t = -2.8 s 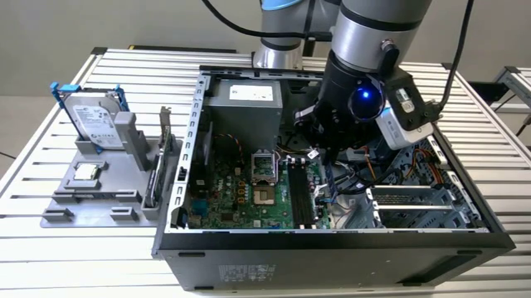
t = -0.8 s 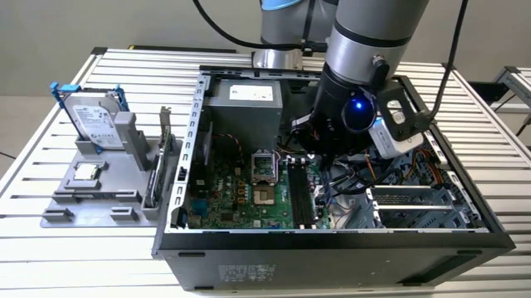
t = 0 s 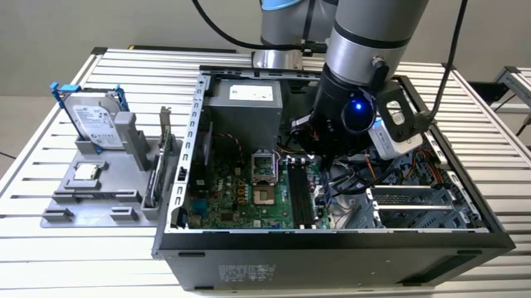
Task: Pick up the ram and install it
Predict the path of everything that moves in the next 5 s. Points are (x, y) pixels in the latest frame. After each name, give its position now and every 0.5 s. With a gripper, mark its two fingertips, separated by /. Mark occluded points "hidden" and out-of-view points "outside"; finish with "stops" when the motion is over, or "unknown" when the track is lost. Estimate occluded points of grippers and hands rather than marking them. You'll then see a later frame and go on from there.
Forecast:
RAM stick: (326, 187) (325, 189) (324, 190) (323, 192) (322, 193) stops
gripper: (324, 167)/(324, 167) (323, 168)/(323, 168) (323, 170)/(323, 170) (322, 172)/(322, 172) (321, 174)/(321, 174) (320, 175)/(320, 175) stops

